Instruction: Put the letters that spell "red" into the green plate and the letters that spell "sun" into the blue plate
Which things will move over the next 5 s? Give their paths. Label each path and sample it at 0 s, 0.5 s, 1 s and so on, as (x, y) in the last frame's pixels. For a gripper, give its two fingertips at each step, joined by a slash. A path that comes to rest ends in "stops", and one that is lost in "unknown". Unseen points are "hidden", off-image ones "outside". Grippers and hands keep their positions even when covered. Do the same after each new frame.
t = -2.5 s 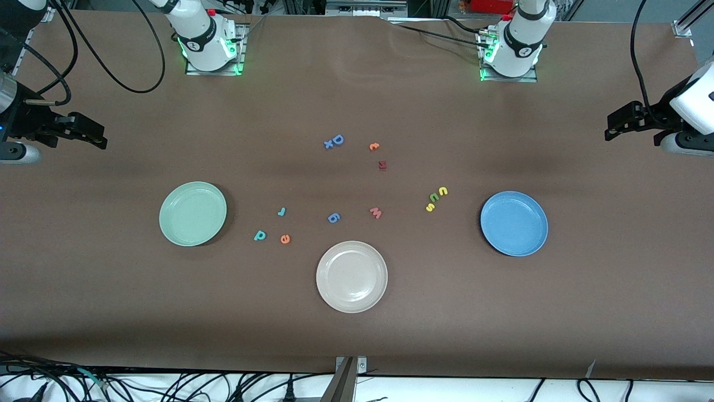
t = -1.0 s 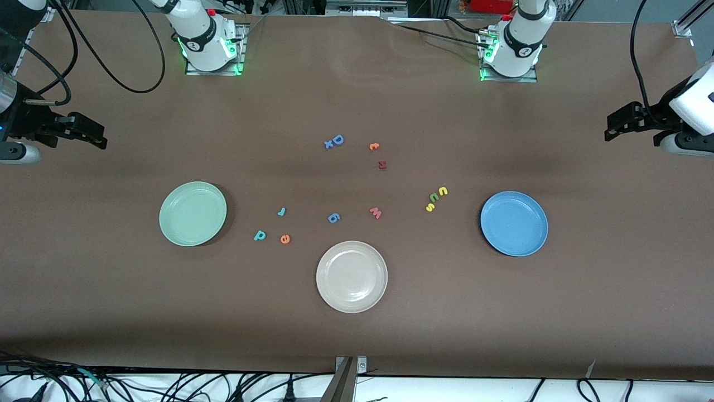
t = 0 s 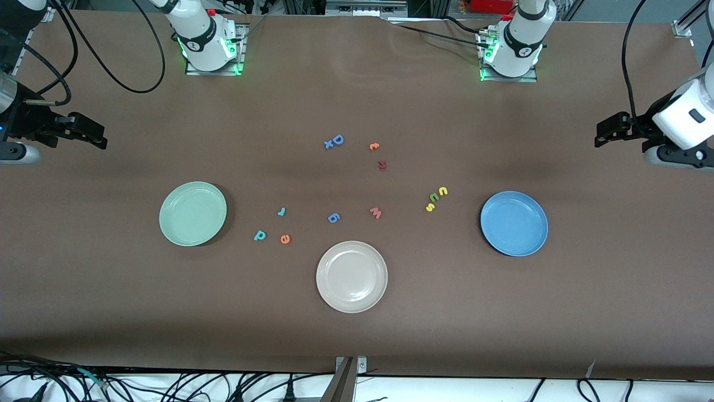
robot's left gripper: (597, 142)/(641, 147) (580, 152)/(621, 158) (526, 157)/(562, 169) (478, 192)/(508, 204) (449, 187)/(476, 200) (427, 177)/(454, 187) (430, 180)/(457, 190) (436, 187)/(453, 192) (440, 190)/(448, 193) (449, 193)/(458, 196) (484, 203)/(493, 207)
robot's right gripper: (59, 144)/(104, 145) (59, 144)/(104, 145) (59, 144)/(104, 145) (62, 146)/(106, 147) (92, 164)/(132, 164) (142, 191)/(178, 194) (184, 215)/(217, 222) (214, 232)/(242, 244) (229, 237)/(254, 254) (237, 238)/(259, 256) (244, 235)/(266, 254)

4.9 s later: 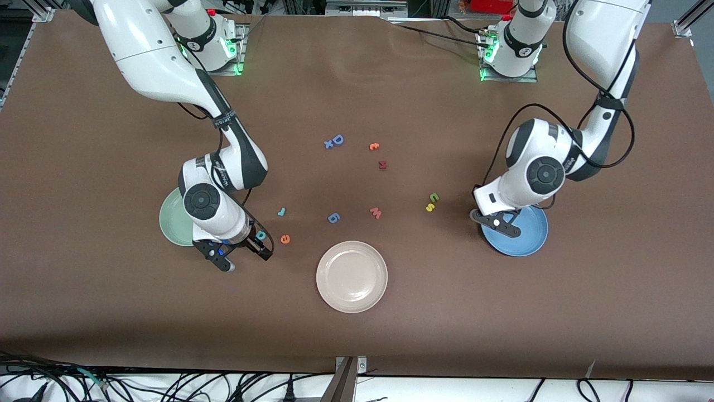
teal letter d: (260, 236) hidden hidden hidden hidden hidden (242, 233) hidden (182, 218) hidden hidden
robot's left gripper: (480, 202)/(489, 206) (490, 211)/(498, 215) (486, 212)/(505, 221) (467, 205)/(493, 219) (427, 187)/(452, 198) (421, 189)/(443, 198) (426, 192)/(442, 198) (430, 195)/(439, 199) (445, 196)/(455, 199) (492, 210)/(501, 215) (529, 216)/(538, 221)
robot's right gripper: (243, 236)/(265, 254) (247, 233)/(268, 251) (253, 235)/(266, 246) (258, 236)/(267, 243) (259, 237)/(265, 243) (255, 234)/(262, 239) (222, 229)/(230, 233) (189, 218)/(197, 222) (177, 216)/(186, 220) (167, 213)/(193, 224) (186, 219)/(214, 231)

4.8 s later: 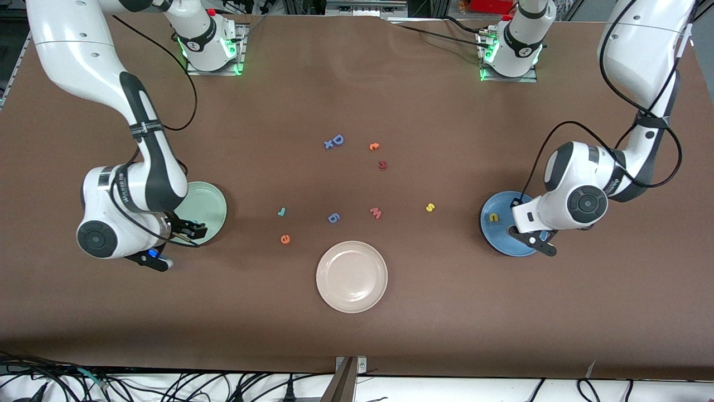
robot's left gripper: (518, 214)/(527, 219) (524, 215)/(541, 224) (495, 208)/(522, 225) (446, 196)/(476, 205) (418, 198)/(447, 204) (419, 201)/(443, 206) (424, 202)/(438, 205) (429, 205)/(435, 206) (451, 211)/(458, 212) (495, 221)/(502, 224) (513, 220)/(519, 222)
robot's right gripper: (172, 214)/(201, 226) (210, 224)/(238, 237) (243, 234)/(270, 246) (260, 238)/(286, 250) (267, 235)/(291, 247) (272, 237)/(288, 245) (273, 238)/(287, 245) (277, 236)/(290, 243) (280, 238)/(288, 242) (280, 238)/(287, 242) (251, 239)/(260, 243)

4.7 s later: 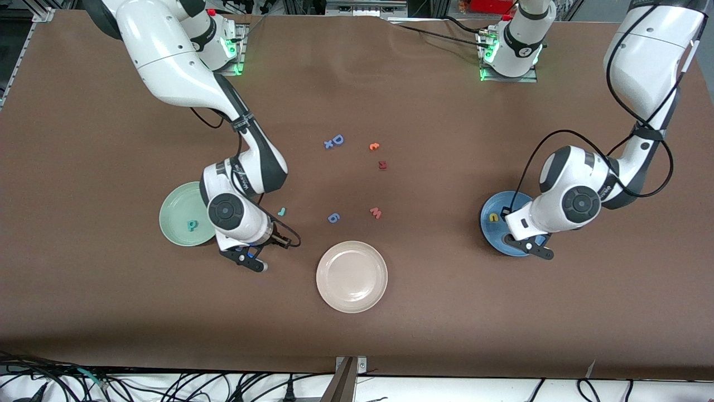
robot's left gripper: (509, 222)/(516, 224) (511, 219)/(518, 222) (502, 217)/(524, 226) (513, 207)/(545, 220) (530, 192)/(567, 206) (545, 194)/(586, 208) (574, 191)/(618, 200) (586, 182)/(633, 188) (584, 169)/(628, 174) (587, 164)/(633, 170) (595, 156)/(642, 160)
robot's right gripper: (272, 238)/(280, 241) (234, 236)/(242, 240) (199, 227)/(208, 230) (188, 221)/(211, 230) (206, 220)/(235, 232) (244, 228)/(271, 241) (260, 220)/(284, 234) (263, 212)/(285, 226) (269, 210)/(289, 222) (276, 212)/(285, 218) (279, 213)/(284, 216)

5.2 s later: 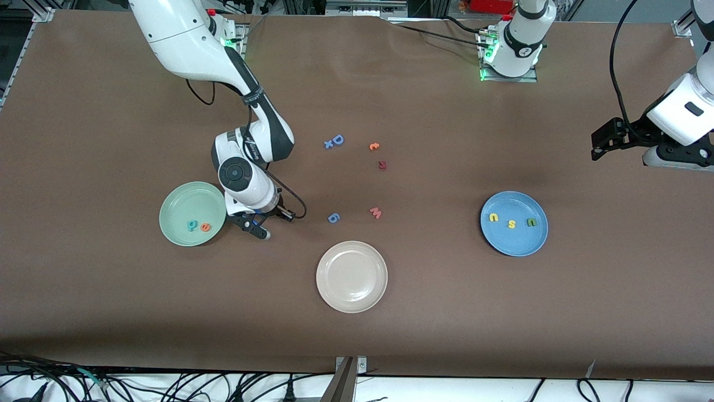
robot's left gripper: (594, 156)/(641, 160) (591, 155)/(638, 159) (597, 152)/(642, 162) (625, 133)/(673, 144) (631, 125)/(680, 135) (615, 127)/(663, 136) stops
robot's right gripper: (279, 213)/(284, 216) (277, 214)/(282, 217) (222, 217)/(228, 219) (192, 217)/(197, 219) (179, 214)/(205, 222) (179, 210)/(210, 219) (190, 200)/(222, 207) (179, 184)/(212, 191) (150, 166)/(184, 171) (119, 145)/(157, 148) (101, 130)/(142, 132)

